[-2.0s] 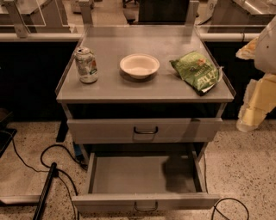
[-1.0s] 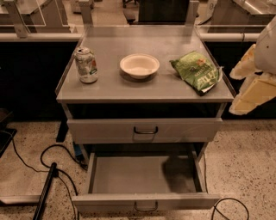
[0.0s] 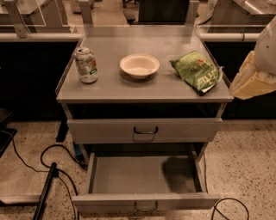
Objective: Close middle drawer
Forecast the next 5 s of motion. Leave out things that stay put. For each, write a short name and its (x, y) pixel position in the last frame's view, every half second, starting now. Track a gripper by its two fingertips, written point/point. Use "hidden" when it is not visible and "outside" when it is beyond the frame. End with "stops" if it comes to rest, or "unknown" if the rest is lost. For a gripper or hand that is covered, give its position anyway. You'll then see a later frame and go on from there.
robot gripper: (233, 95)/(231, 89) (235, 120)/(232, 114) (233, 147)/(230, 141) (229, 175)/(225, 169) (225, 202)/(221, 197) (215, 218)/(212, 216) (208, 218)/(206, 218) (206, 218)/(204, 218) (196, 218)/(194, 218) (187, 218)/(186, 218) (184, 218)/(183, 218)

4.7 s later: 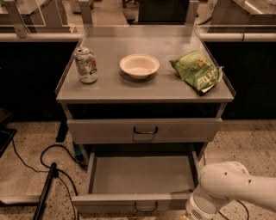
gray drawer with black handle: (144, 178) (144, 178) (144, 178) (144, 178) (144, 177) (144, 173) (144, 171) (144, 171) (143, 168) (143, 164) (143, 164)
robot gripper: (185, 218)/(184, 218) (184, 218)/(183, 218) (183, 217)/(182, 216) (182, 214)/(180, 210) (181, 207)/(179, 202) (180, 205)/(179, 199) (180, 204)/(179, 199) (177, 206)/(180, 197) (169, 210)/(184, 190) (167, 211)/(184, 188) (173, 208)/(182, 193)

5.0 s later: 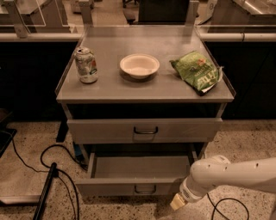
gray drawer with black handle: (143, 164) (143, 164) (143, 164) (143, 164) (143, 164) (143, 163) (143, 159) (143, 155) stops
robot gripper: (173, 208)/(182, 193) (176, 202)/(179, 192) (178, 196)/(176, 191) (177, 191)/(175, 187) (177, 191)/(175, 187) (174, 193)/(176, 186) (166, 197)/(180, 180) (163, 199)/(181, 176) (167, 193)/(178, 178) (172, 187)/(173, 180) (173, 183)/(171, 178)

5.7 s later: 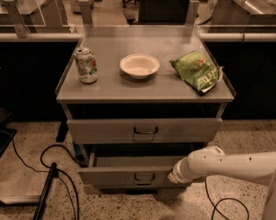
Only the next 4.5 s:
gray drawer with black handle: (143, 154) (143, 154) (143, 153) (142, 147) (142, 144) stops
robot gripper: (171, 179)/(169, 175) (169, 180)/(170, 175) (165, 184)/(173, 173) (160, 189)/(176, 166) (160, 188)/(176, 166) (168, 181)/(171, 172) (171, 173)/(169, 169) (170, 169)/(169, 165) (169, 168)/(168, 164) (164, 171)/(171, 163)

